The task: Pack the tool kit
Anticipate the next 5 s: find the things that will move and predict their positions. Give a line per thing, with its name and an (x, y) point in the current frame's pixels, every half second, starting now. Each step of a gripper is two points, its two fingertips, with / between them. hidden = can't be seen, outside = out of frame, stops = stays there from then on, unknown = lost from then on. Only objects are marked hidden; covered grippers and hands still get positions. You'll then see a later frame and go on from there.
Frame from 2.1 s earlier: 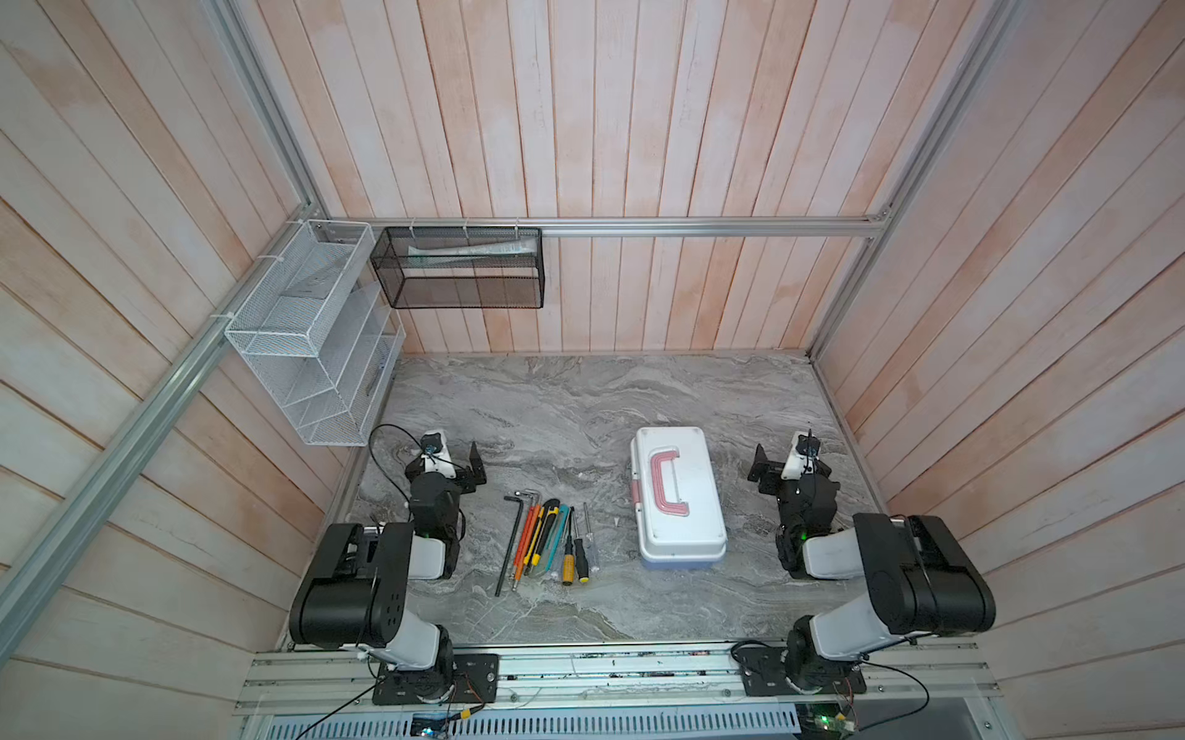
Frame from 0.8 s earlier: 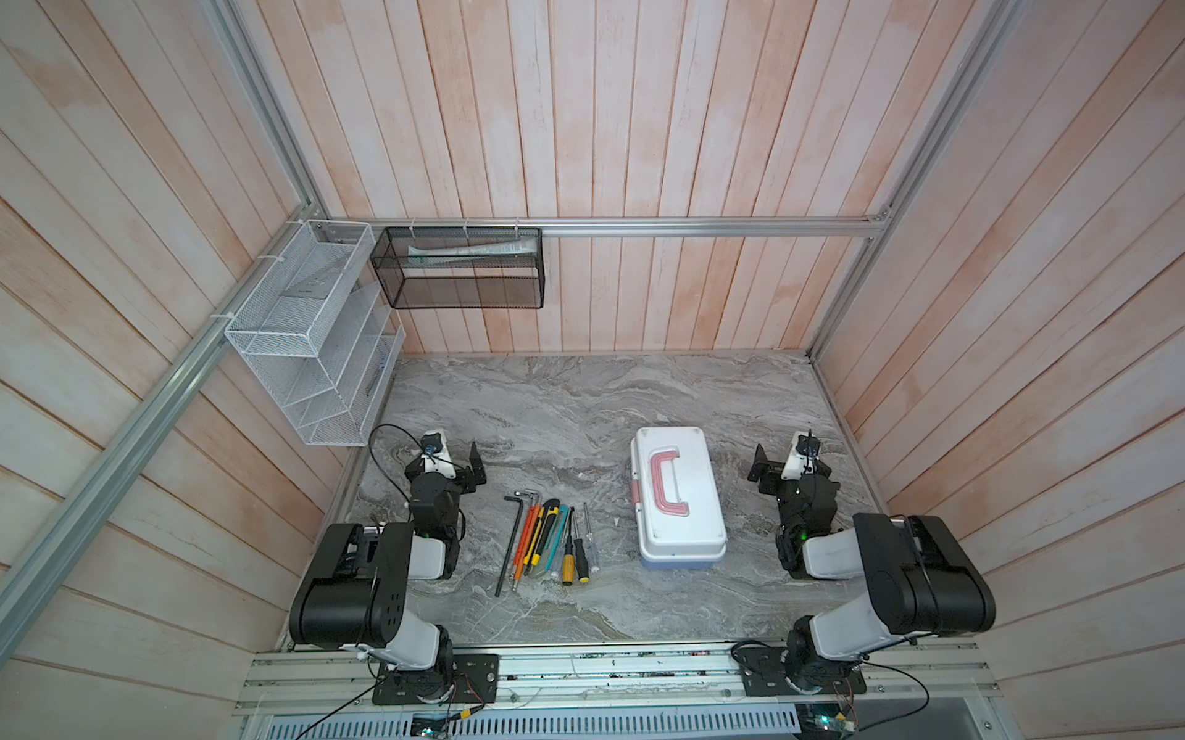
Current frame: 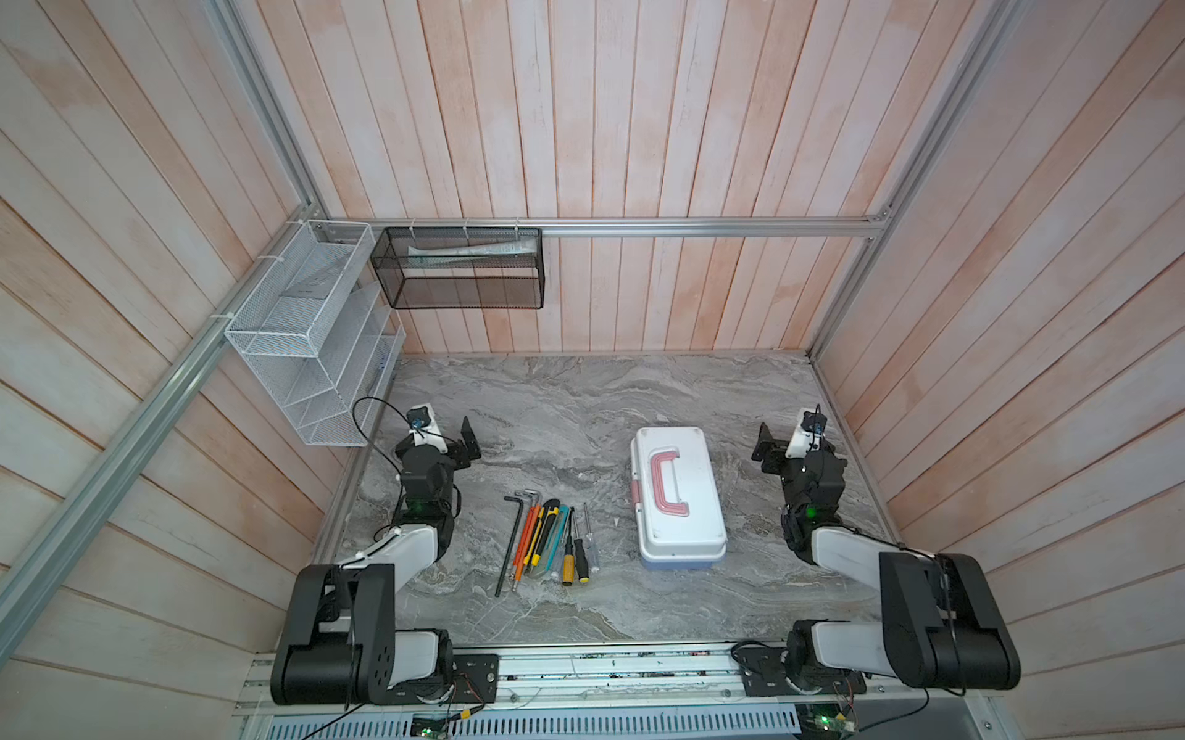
blue toolbox with white lid and pink handle: (678, 498) (678, 498) (678, 498) (678, 498) (677, 498) (669, 500) (657, 506) stops
robot's left gripper: (420, 430)/(467, 420) (505, 464)/(540, 458) (544, 494)/(576, 491) (544, 495)/(577, 491) (557, 493)/(590, 491) (570, 493)/(603, 493) (577, 489)/(611, 489) stops
robot's right gripper: (763, 425)/(806, 431) (681, 418)/(717, 416) (654, 473)/(680, 475) (647, 481)/(669, 483) (641, 485)/(663, 487) (630, 489)/(646, 491) (629, 490)/(638, 493) (646, 478)/(655, 481) (632, 484)/(649, 486) (618, 488)/(639, 489) (613, 484)/(632, 486)

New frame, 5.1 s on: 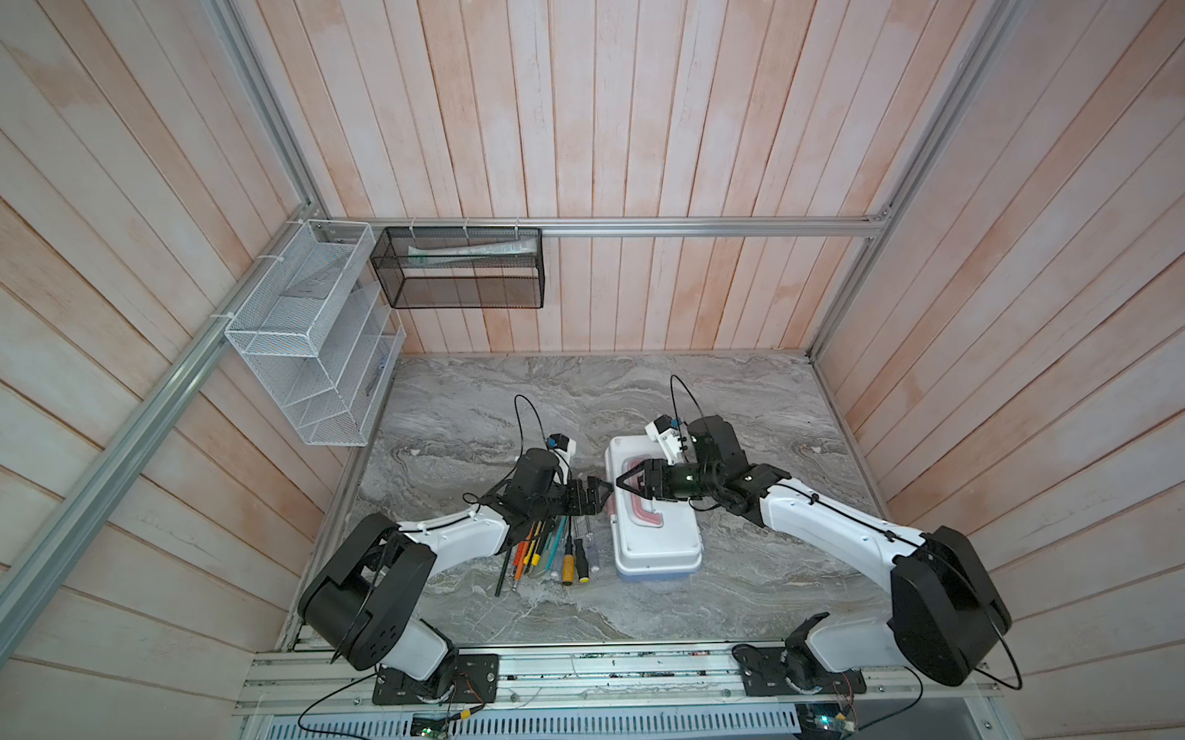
blue toolbox with white lid and pink handle: (654, 507) (654, 505) (655, 507) (655, 507) (658, 507) (652, 502) (650, 496) (683, 495) (693, 491) (676, 495) (667, 497)
robot's left gripper: (577, 489)/(612, 489) (570, 489)/(607, 491) (569, 490)/(606, 492) (565, 492)/(602, 494) (553, 493)/(590, 494) (553, 484)/(591, 487) (555, 474)/(591, 479) (575, 463)/(613, 468) (609, 465)/(649, 465) (624, 462)/(663, 459) (630, 472)/(666, 460)
robot's right gripper: (617, 482)/(631, 485) (652, 473)/(657, 478) (654, 457)/(674, 458) (650, 486)/(671, 485) (655, 487)/(662, 487) (667, 488)/(670, 488) (652, 480)/(655, 481) (719, 476)/(721, 477) (736, 485)/(738, 486) (704, 483)/(706, 483) (698, 481)/(700, 481)

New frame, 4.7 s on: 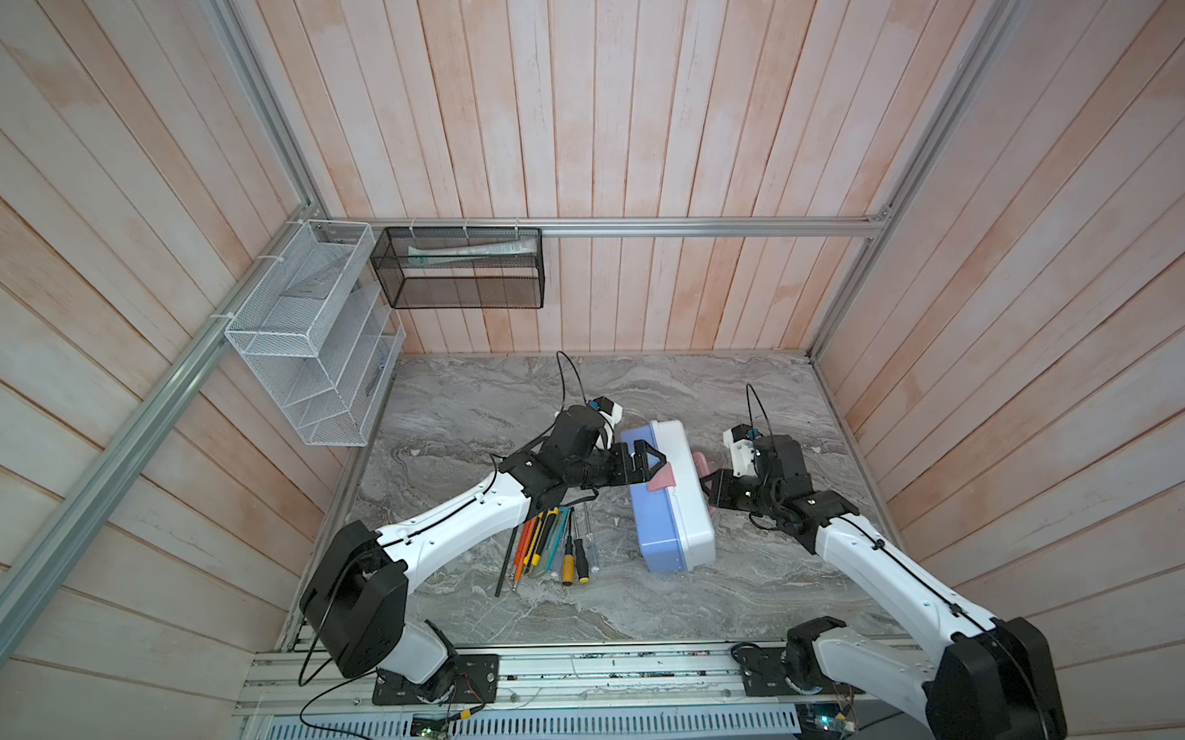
robot's left gripper: (627, 467)/(665, 461) (631, 472)/(668, 460) (640, 473)/(678, 462) (655, 471)/(690, 464) (664, 474)/(694, 469) (610, 448)/(643, 445) (585, 478)/(620, 475) (585, 494)/(616, 491) (591, 497)/(615, 495) (597, 496)/(621, 493) (601, 495)/(623, 493)

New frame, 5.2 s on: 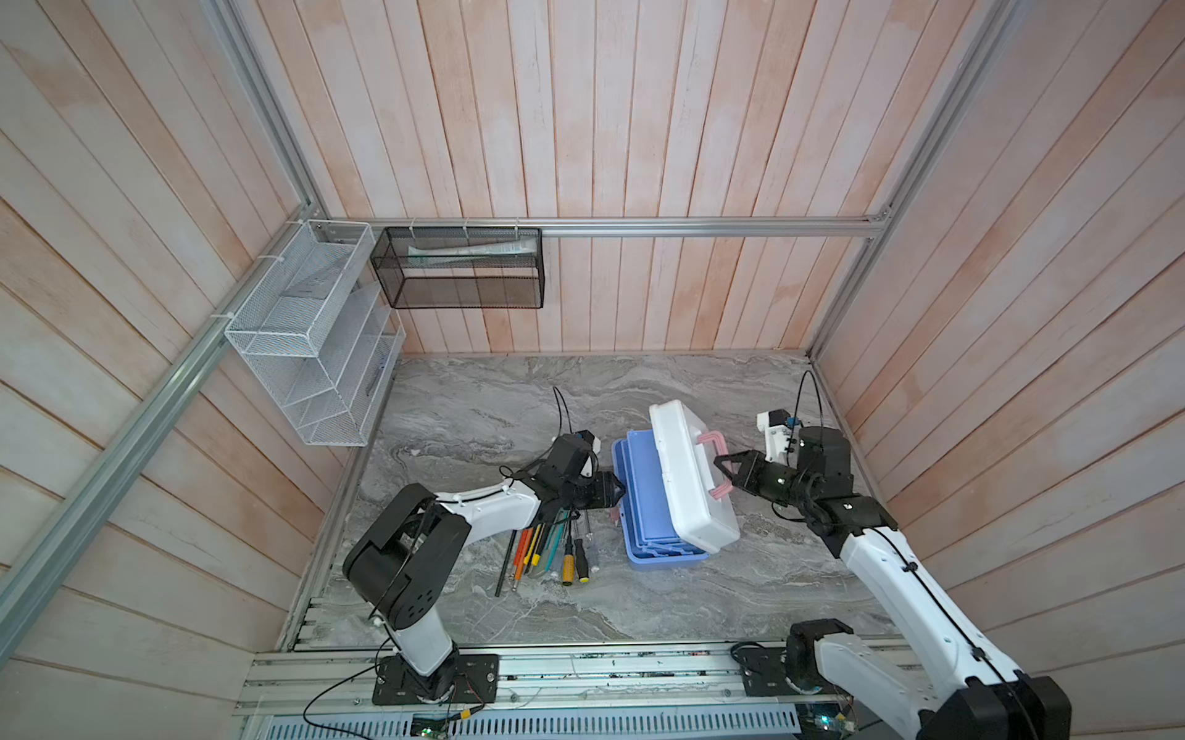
blue toolbox with white lid and pink handle: (674, 487) (687, 485) (698, 487) (704, 491) stops
clear-handled screwdriver: (591, 542) (591, 542) (591, 542) (591, 542) (591, 542) (591, 542) (591, 542) (591, 542) (591, 541) (600, 526) (618, 490)
robot's left gripper: (602, 492)/(624, 490) (606, 491)/(626, 489) (609, 490)/(628, 489) (616, 496)/(635, 497) (567, 452)/(604, 451) (452, 481)/(498, 467) (443, 493)/(490, 477) stops
robot's right gripper: (717, 459)/(718, 460) (746, 461)/(750, 463) (771, 458)/(780, 462) (776, 452)/(786, 457) (677, 452)/(688, 452) (589, 498)/(600, 495) (585, 518)/(595, 514) (582, 533)/(593, 529) (586, 542)/(594, 539) (589, 536)/(593, 535) (606, 484)/(610, 483)

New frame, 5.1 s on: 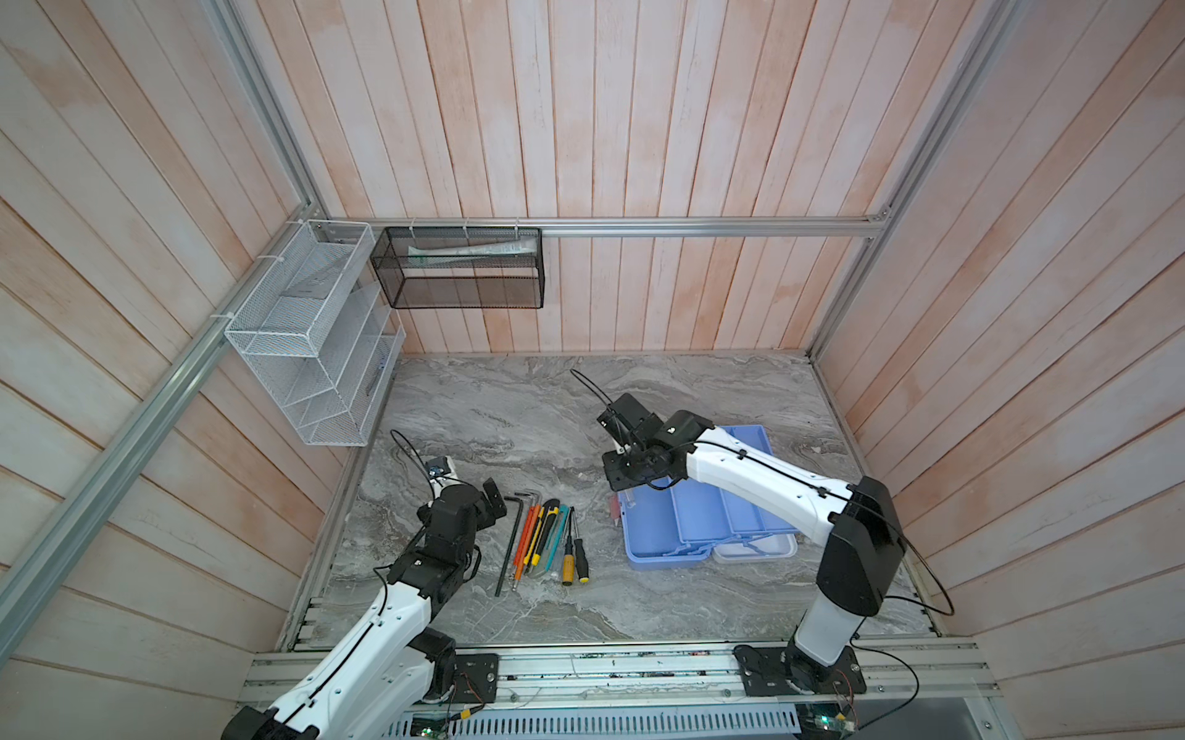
clear-handled screwdriver: (622, 483) (715, 472) (731, 481) stops
black screwdriver with yellow cap: (580, 551) (580, 551) (580, 551) (580, 551) (580, 551) (580, 551) (580, 551) (581, 550) (590, 539) (623, 504) (678, 469)
robot's right gripper: (616, 474)/(620, 473) (706, 466)/(711, 465) (731, 476)/(736, 475) (721, 471)/(735, 470) (603, 489)/(617, 484) (565, 547)/(577, 541) (570, 548)/(581, 542) (573, 551)/(583, 546) (586, 540)/(591, 538) (605, 501)/(609, 500) (676, 455)/(681, 455)

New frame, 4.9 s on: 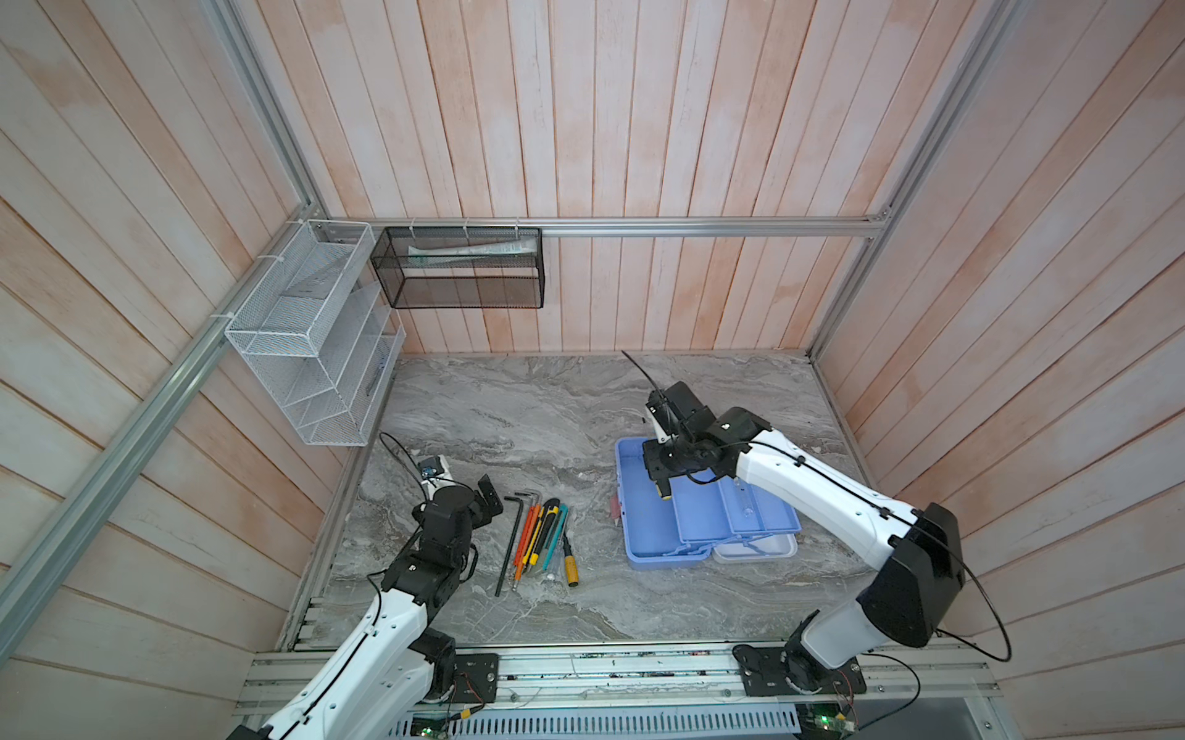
black screwdriver with yellow cap: (659, 470) (728, 468) (733, 481) stops
orange-handled screwdriver: (568, 553) (568, 553) (568, 553) (568, 553) (568, 553) (568, 553) (568, 553) (570, 553) (572, 553) (592, 546) (604, 514)
robot's right gripper: (651, 462)/(656, 462) (722, 461)/(727, 460) (726, 473)/(731, 473) (722, 475)/(734, 474) (623, 477)/(635, 474) (559, 545)/(572, 539) (564, 551)/(576, 544) (563, 555)/(575, 549) (567, 555)/(574, 551) (590, 544)/(594, 542) (597, 513)/(601, 511)

